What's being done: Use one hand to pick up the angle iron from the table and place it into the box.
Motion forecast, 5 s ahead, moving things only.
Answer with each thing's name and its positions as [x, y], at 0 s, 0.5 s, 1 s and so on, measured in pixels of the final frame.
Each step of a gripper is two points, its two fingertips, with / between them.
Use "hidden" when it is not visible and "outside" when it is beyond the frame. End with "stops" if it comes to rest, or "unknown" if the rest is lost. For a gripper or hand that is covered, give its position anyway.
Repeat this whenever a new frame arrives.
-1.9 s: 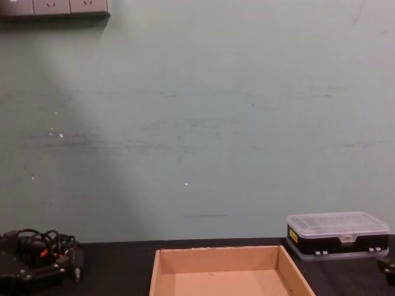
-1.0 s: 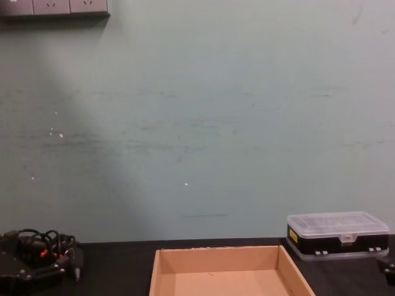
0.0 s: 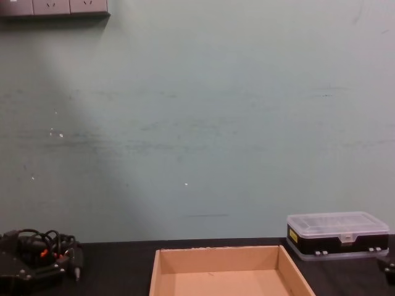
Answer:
robot's right gripper: [382, 264]/outside [373, 229]/outside [380, 182]/outside [378, 230]/[388, 193] outside/[378, 267] outside outside outside outside outside outside

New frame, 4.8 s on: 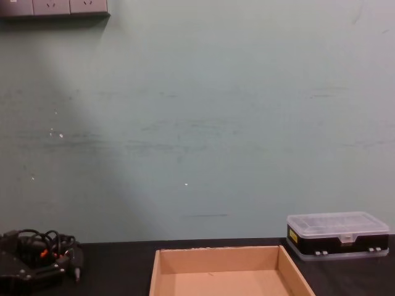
silver angle iron bracket: hidden hidden hidden [298, 255] [285, 253] [268, 250] [253, 261] [244, 286] stops
robot's right gripper: outside outside outside [305, 285]/[308, 263] [274, 236]/[286, 221] [257, 248]/[270, 233] [251, 258]/[264, 243] [247, 265]/[269, 238] [253, 247]/[281, 219] [289, 229]/[318, 201] outside/[353, 276]

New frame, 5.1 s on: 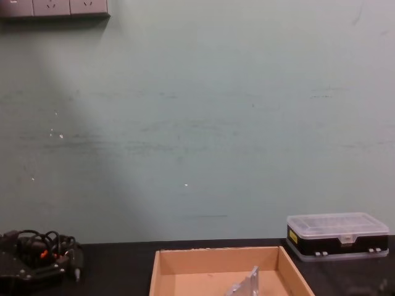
silver angle iron bracket: hidden hidden hidden hidden hidden hidden hidden hidden [268, 276] [249, 248] [232, 263]
robot's right gripper: outside/[353, 293] outside outside outside outside outside outside outside [266, 277]/[279, 256] [241, 237]/[256, 222] [224, 259]/[238, 245]

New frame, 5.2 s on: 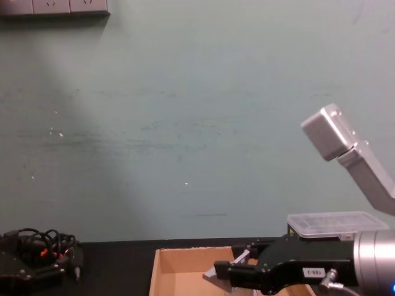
silver angle iron bracket: [226, 273] [229, 283] [234, 289] [238, 293] hidden [251, 295] [251, 295] hidden [251, 295] stops
robot's right gripper: [219, 268]/[234, 253] [220, 280]/[235, 265] [224, 288]/[239, 273] [231, 291]/[245, 277] [227, 295]/[250, 271] [231, 251]/[261, 224] [244, 237]/[263, 199] outside/[252, 281] outside outside outside

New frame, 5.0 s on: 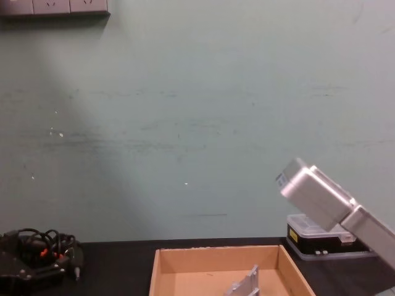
silver angle iron bracket: hidden hidden hidden hidden hidden hidden hidden hidden hidden [215, 240] [207, 260]
robot's right gripper: outside outside outside outside outside outside outside outside [212, 253]/[215, 247] [213, 231]/[216, 226] [205, 253]/[208, 248]

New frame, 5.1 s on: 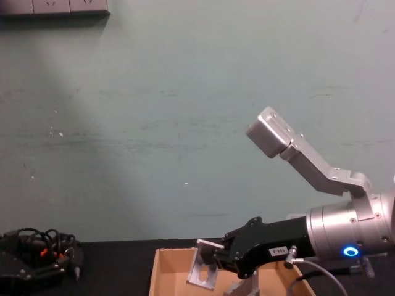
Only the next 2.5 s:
silver angle iron bracket: [206, 264] [193, 275] [181, 286] [179, 288] stops
robot's right gripper: [205, 257]/[208, 252] [198, 268]/[207, 254] [198, 266]/[218, 236] [254, 214]/[285, 188] [349, 227]/[390, 208] [357, 264]/outside

